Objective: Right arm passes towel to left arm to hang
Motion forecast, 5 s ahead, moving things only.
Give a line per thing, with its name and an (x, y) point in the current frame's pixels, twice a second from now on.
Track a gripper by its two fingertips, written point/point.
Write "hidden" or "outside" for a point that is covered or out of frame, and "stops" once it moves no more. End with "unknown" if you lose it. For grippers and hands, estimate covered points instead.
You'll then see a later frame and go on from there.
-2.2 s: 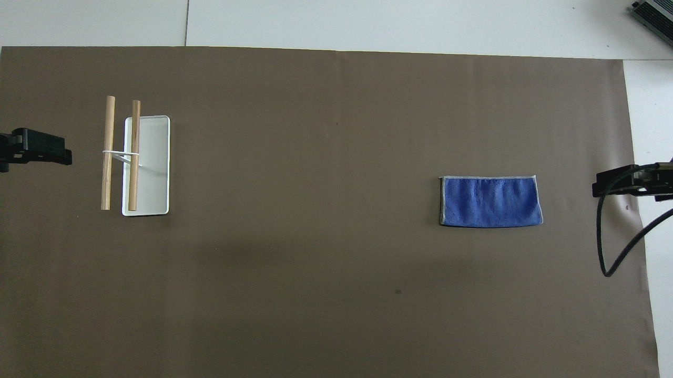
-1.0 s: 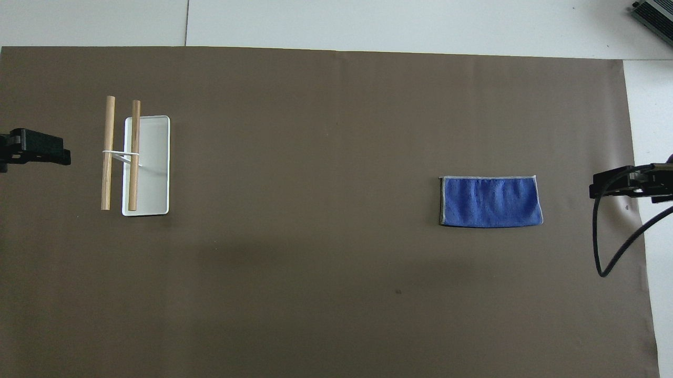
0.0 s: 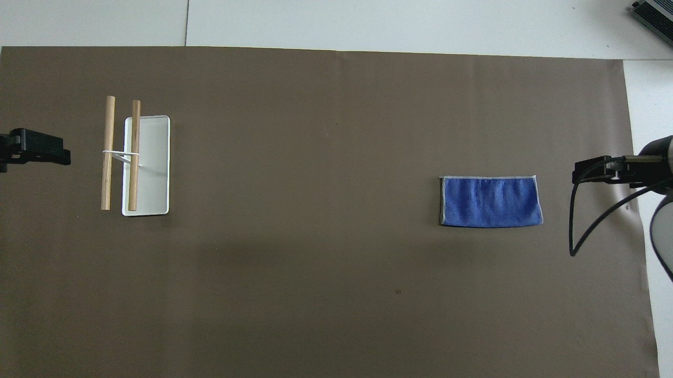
blue towel: (491, 202) (491, 202) (491, 202) (491, 202) (491, 201) (491, 198) (481, 185) (437, 150) (364, 131) (285, 139) (245, 147)
robot's left gripper: (62, 155)/(2, 162) (62, 155)/(2, 163) (61, 152)/(4, 172) (60, 155)/(3, 175) (62, 165)/(4, 178) (63, 170)/(5, 183) (71, 171)/(15, 184) (85, 154)/(39, 182) (102, 128)/(76, 175) (154, 127)/(137, 174) (184, 127)/(178, 174)
robot's right gripper: (632, 182)/(578, 178) (557, 159)/(515, 158) (510, 187)/(474, 188) (512, 196)/(477, 198) (512, 198)/(477, 201) (503, 198)/(485, 199) (486, 184)/(484, 184) (449, 144)/(448, 144) (364, 123)/(363, 122) (285, 131)/(285, 129) (250, 140)/(250, 138)

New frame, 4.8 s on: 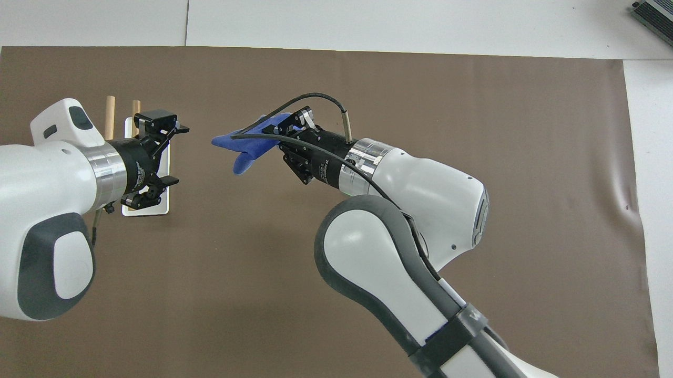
blue towel: (256, 142) (233, 152) (231, 153) (232, 153) (232, 154) (225, 156) (189, 147) (152, 146) (117, 143) (102, 144) (99, 147)
robot's left gripper: (178, 128)/(167, 175) (191, 122)/(188, 170) (195, 119)/(194, 165) (199, 130)/(198, 151) (199, 139)/(199, 140) (194, 129)/(194, 130) (169, 120)/(169, 121) (117, 113)/(117, 114) (65, 114)/(65, 115) (36, 126)/(36, 127) (24, 132)/(24, 133)
robot's right gripper: (266, 133)/(266, 131) (242, 146)/(241, 144) (242, 145)/(242, 143) (242, 145)/(242, 143) (243, 145)/(242, 142) (268, 151)/(258, 127) (366, 127)/(341, 104) (434, 116)/(398, 111) (502, 113)/(461, 115) (583, 136)/(534, 134) (660, 165)/(603, 157)

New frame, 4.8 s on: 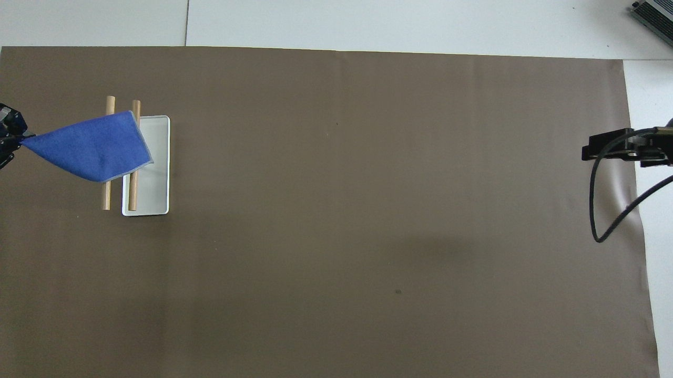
blue towel: (96, 146) (104, 148) (108, 149) (111, 150) (114, 151) (122, 154) (128, 156) stops
robot's left gripper: (24, 130)/(24, 131) (34, 134)/(33, 135) (40, 127)/(39, 128) (49, 127)/(49, 127) (55, 124)/(55, 125) (56, 109)/(44, 129) (53, 102)/(39, 126) (45, 105)/(22, 125) (56, 116)/(26, 132) (78, 140)/(44, 153) (74, 167)/(33, 176)
robot's right gripper: (637, 159)/(582, 153) (651, 175)/(595, 165) (645, 179)/(590, 170) (642, 184)/(588, 175) (671, 185)/(612, 175) (659, 192)/(602, 182) (662, 192)/(604, 182) (666, 192)/(607, 183) stops

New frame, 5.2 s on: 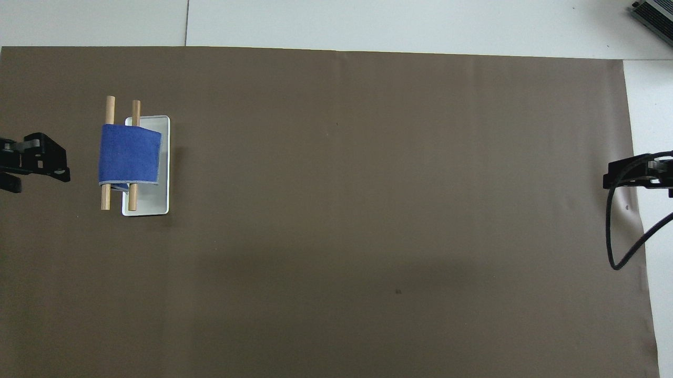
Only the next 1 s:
robot's left gripper: (62, 172)/(17, 181) (65, 159)/outside (70, 141)/(8, 155)

